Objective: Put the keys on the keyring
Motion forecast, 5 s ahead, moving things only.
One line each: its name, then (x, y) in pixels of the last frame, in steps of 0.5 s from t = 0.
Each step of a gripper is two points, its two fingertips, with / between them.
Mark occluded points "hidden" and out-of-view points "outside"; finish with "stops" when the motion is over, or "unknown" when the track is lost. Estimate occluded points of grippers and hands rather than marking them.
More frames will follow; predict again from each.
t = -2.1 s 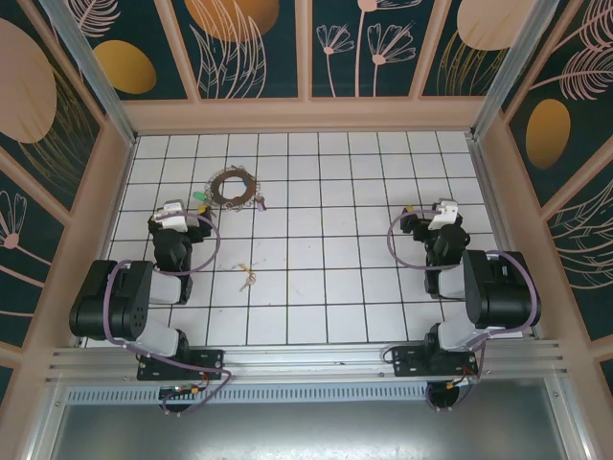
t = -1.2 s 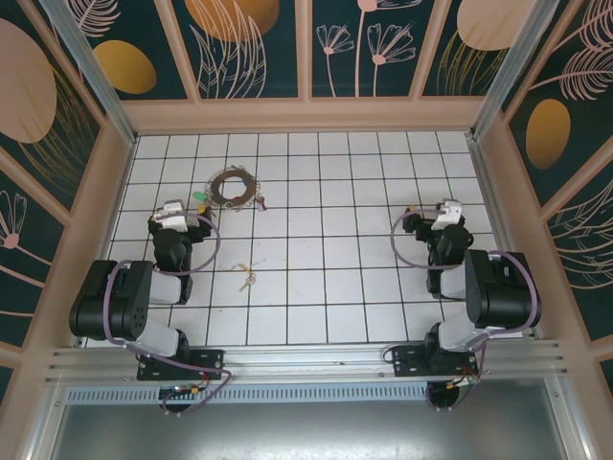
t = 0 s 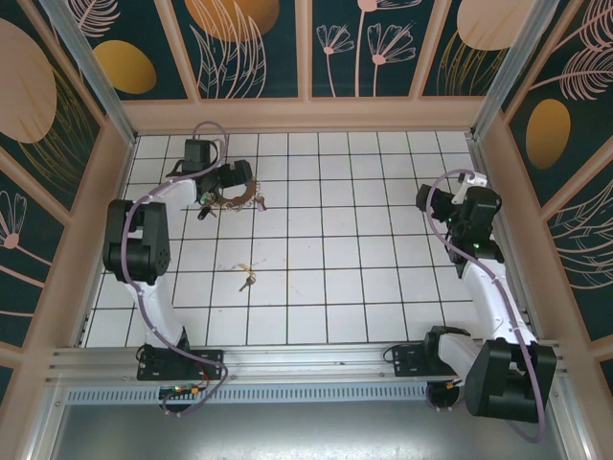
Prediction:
large metal keyring with tagged keys: (233, 189) (234, 190) (257, 207) (325, 244) (334, 249) (334, 249) (334, 249) (335, 247) (337, 241) stops
robot's left gripper: (219, 178)/(246, 171) (236, 191)/(261, 184) (274, 208)/(299, 207) (338, 246)/(362, 245) (276, 191)/(305, 195) (254, 232)/(285, 239) (256, 240)/(285, 248) (254, 234)/(282, 247) (266, 222)/(290, 245) (246, 217)/(276, 240) (242, 222)/(272, 244)
robot's right gripper: (427, 188)/(460, 198) (423, 184)/(453, 196) (421, 184)/(447, 200) (422, 189)/(444, 206) (360, 227)/(374, 239) (333, 263)/(341, 276) (330, 267)/(337, 280) (331, 273)/(333, 276) (349, 255)/(353, 261) (352, 250)/(358, 258) (348, 254)/(353, 259)

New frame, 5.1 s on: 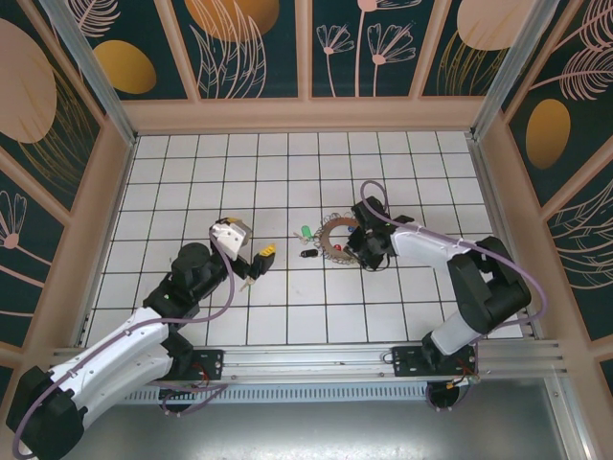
robot's left gripper: (243, 223)/(272, 245) (244, 226)/(273, 249) (245, 227)/(274, 250) (246, 229)/(274, 251) (247, 230)/(275, 252) stops
robot's right gripper: (350, 252)/(356, 257) (355, 254)/(360, 256) (356, 261)/(362, 264) (358, 255)/(364, 259) (358, 249)/(366, 254) (363, 261)/(368, 264) (359, 257)/(364, 260) (363, 251)/(368, 255) (362, 243)/(368, 244) (358, 253)/(363, 254) (365, 247)/(370, 247)

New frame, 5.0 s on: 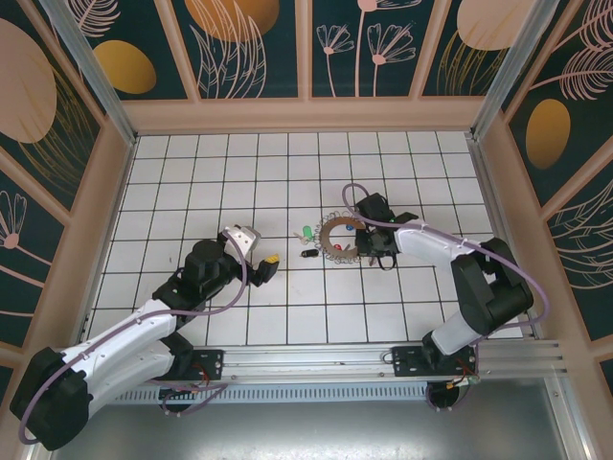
robot's left gripper: (248, 234)/(276, 256) (248, 234)/(276, 256) (248, 234)/(276, 256) (249, 234)/(276, 256) (249, 235)/(276, 256) (249, 235)/(276, 256) (249, 235)/(276, 256) (252, 235)/(278, 257) (252, 235)/(278, 258) (254, 236)/(279, 259) (273, 236)/(289, 267)
robot's right gripper: (365, 247)/(369, 248) (362, 245)/(369, 245) (365, 249)/(374, 248) (362, 251)/(372, 249) (360, 254)/(367, 252) (363, 254)/(366, 253) (364, 249)/(364, 249) (365, 249)/(365, 249) (365, 251)/(368, 250) (364, 249)/(364, 249) (345, 235)/(345, 235)

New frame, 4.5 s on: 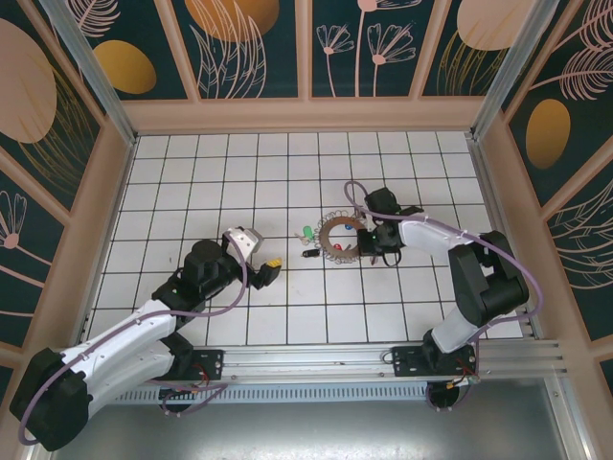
large metal keyring with tagged keys: (341, 237) (332, 236) (323, 234) (323, 239) (322, 244) (316, 246) (323, 252) (326, 260) (325, 262) (328, 259) (330, 257)
robot's left gripper: (254, 236)/(279, 259) (273, 236)/(289, 266) (293, 231)/(301, 268) (312, 227)/(315, 263) (315, 222)/(319, 243) (310, 237)/(314, 253) (293, 237)/(300, 255) (307, 256)/(310, 268) (314, 246)/(316, 251) (317, 251)/(320, 262) (321, 249)/(323, 259)
robot's right gripper: (364, 250)/(365, 250) (345, 235)/(345, 235) (335, 228)/(335, 229) (327, 230)/(327, 230) (328, 237)/(328, 237) (319, 238)/(319, 239) (329, 226)/(329, 226) (329, 241)/(329, 241) (329, 256)/(329, 256) stops

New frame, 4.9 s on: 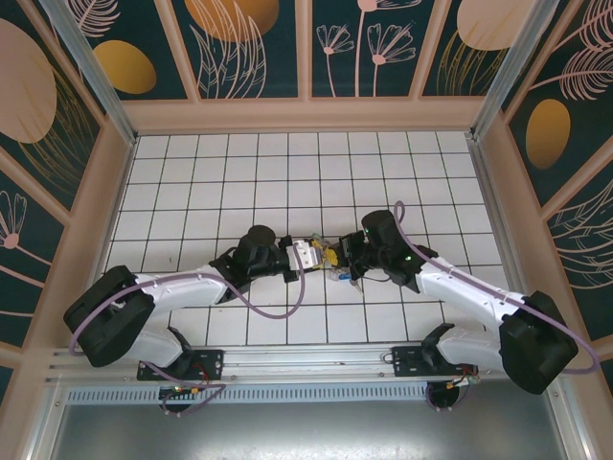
large metal keyring with tagged keys: (329, 257) (331, 256) (333, 255) (329, 249) (325, 256) (329, 267) (333, 273) (334, 276) (336, 277) (334, 273) (331, 269)
robot's left gripper: (321, 249)/(323, 259) (320, 249)/(322, 258) (323, 249)/(323, 250) (319, 243)/(319, 244) (320, 244)/(320, 245) (326, 255)/(326, 256) (329, 258)/(329, 259) (332, 260)/(332, 261) (332, 262)/(332, 263) (322, 242)/(323, 263) (325, 249)/(326, 258)
robot's right gripper: (327, 254)/(327, 254) (326, 251)/(326, 251) (327, 248)/(327, 248) (349, 229)/(353, 243) (353, 225)/(360, 218) (340, 259)/(342, 243) (335, 268)/(336, 259) (335, 265)/(335, 259) (335, 264)/(335, 263) (339, 256)/(339, 256) (336, 253)/(336, 253)

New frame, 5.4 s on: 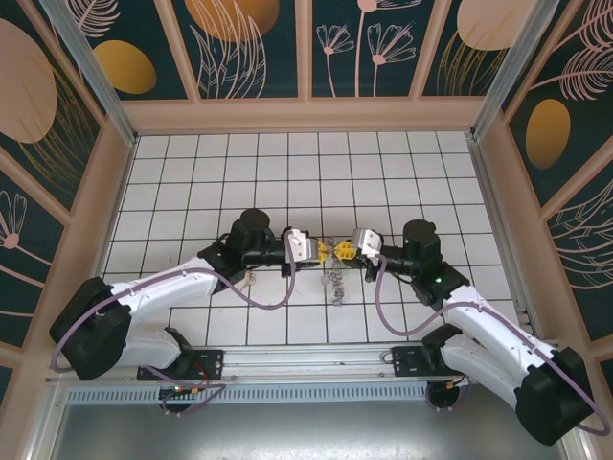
large metal keyring with tagged keys: (334, 270) (324, 276) (320, 266) (323, 262) (326, 259) (324, 261) (321, 264) (320, 266) stops
robot's left gripper: (326, 251)/(326, 256) (325, 249)/(326, 260) (311, 241)/(312, 260) (318, 243)/(318, 254) (315, 246)/(316, 258) (317, 244)/(318, 255) (318, 241)/(320, 252) (318, 246)/(318, 246) (315, 249)/(315, 250) (319, 250)/(319, 250) (320, 251)/(320, 252)
robot's right gripper: (335, 251)/(335, 251) (330, 252)/(330, 252) (329, 251)/(329, 251) (328, 244)/(328, 243) (328, 238)/(328, 238) (326, 240)/(326, 240) (323, 242)/(323, 241) (322, 244)/(322, 244) (330, 251)/(331, 240) (326, 256)/(326, 246) (322, 255)/(323, 246)

